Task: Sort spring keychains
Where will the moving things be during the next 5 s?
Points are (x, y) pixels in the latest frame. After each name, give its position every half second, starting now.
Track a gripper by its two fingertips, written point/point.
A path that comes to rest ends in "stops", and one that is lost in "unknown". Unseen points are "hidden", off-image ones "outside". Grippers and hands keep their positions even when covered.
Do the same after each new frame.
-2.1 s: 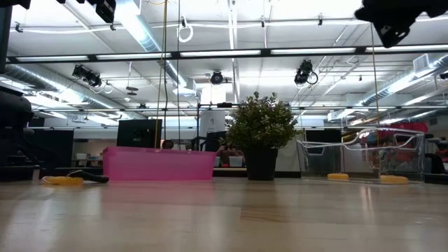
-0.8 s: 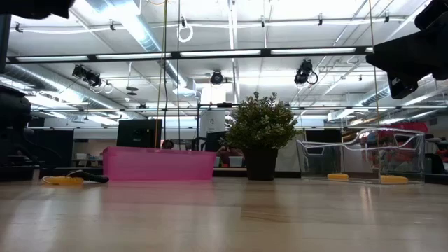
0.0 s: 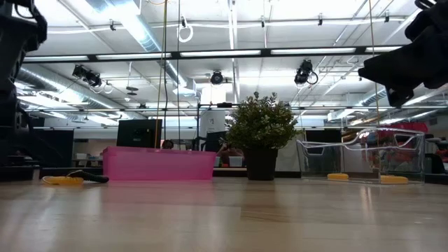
right gripper: (358, 71)/(359, 74) (358, 78)/(359, 81) (358, 80)/(358, 83) (358, 80)/(358, 84) (358, 81)/(359, 84) (358, 82)/(359, 85) (358, 84)/(360, 87) (359, 86)/(360, 89) (359, 86)/(360, 89) (359, 86)/(360, 90) outside

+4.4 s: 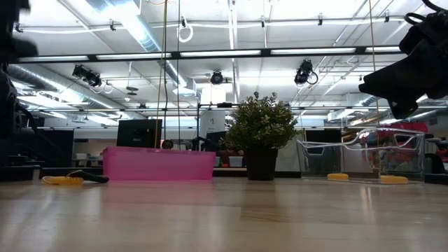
yellow spring keychain: hidden hidden (162, 6) (169, 0) hidden hidden hidden (177, 0) hidden (181, 2) (216, 14)

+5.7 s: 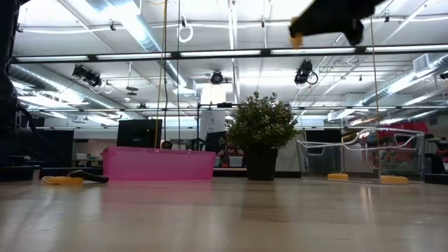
yellow spring keychain: (297, 41) (327, 61) (331, 72) (332, 79) (336, 84) (339, 87) (340, 88) (344, 119) (350, 168) (351, 178) (351, 178)
left gripper: outside (166, 20)/(168, 16) (168, 40)/(170, 37) (153, 50)/(156, 47) (150, 51)/(153, 47) (150, 51)/(154, 47) (150, 51)/(154, 47) (148, 53)/(152, 48) (144, 57)/(148, 51) (100, 99)/(104, 95) (66, 131)/(73, 129)
right gripper: (289, 28)/(291, 35) (321, 50)/(323, 55) (325, 63)/(327, 67) (324, 71)/(327, 74) (325, 76)/(333, 80) (327, 79)/(337, 84) (328, 81)/(340, 85) (327, 82)/(339, 88) (325, 84)/(337, 91) (324, 84)/(334, 92) (323, 82)/(333, 92)

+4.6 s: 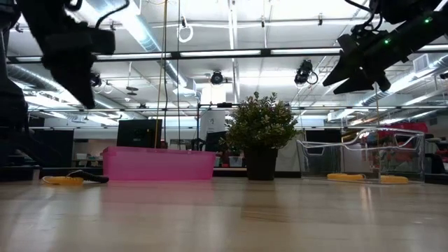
yellow spring keychain: (64, 181) (64, 181) (64, 181) (64, 181) (61, 181) (57, 181) (53, 181) (88, 133) (149, 55) hidden hidden
left gripper: (90, 109)/(94, 105) (60, 137)/(68, 135) (39, 157)/(54, 157) (26, 167)/(53, 168) (25, 172)/(53, 173) (32, 177)/(52, 178) (39, 182)/(51, 182) (80, 136)/(86, 133) (143, 55)/(146, 50) outside outside
right gripper: (323, 84)/(334, 92) (322, 81)/(332, 91) (322, 80)/(331, 90) (321, 79)/(331, 90) (321, 79)/(331, 90) (321, 79)/(331, 90) (321, 79)/(331, 90) (317, 59)/(326, 66) (310, 25)/(317, 27) outside outside

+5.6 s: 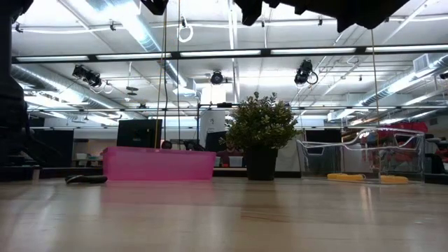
yellow spring keychain: hidden hidden hidden hidden hidden hidden (230, 2) (247, 35) (274, 89) (318, 108) (340, 111)
right gripper: outside outside outside outside outside outside (224, 0)/(227, 3) (241, 32)/(244, 35) (268, 85)/(271, 87) (312, 103)/(315, 106) (335, 106)/(338, 109)

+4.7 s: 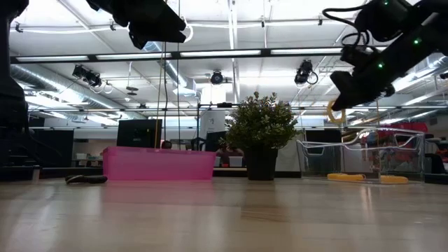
yellow spring keychain: (337, 112) (343, 110) (341, 113) (344, 161) (346, 174) stops
left gripper: (186, 39)/(186, 26) (183, 42)/(184, 29) (183, 43)/(185, 30) (183, 43)/(185, 30) (184, 43)/(185, 31) (187, 46)/(190, 36) (189, 46)/(191, 34) (187, 43)/(188, 28) stops
right gripper: (331, 107)/(334, 110) (338, 105)/(341, 108) (337, 106)/(339, 108) (335, 112)/(346, 113) (330, 106)/(338, 111) (328, 91)/(332, 100) (343, 77)/(344, 91) (376, 60)/(375, 81) (407, 48)/(403, 73) outside outside

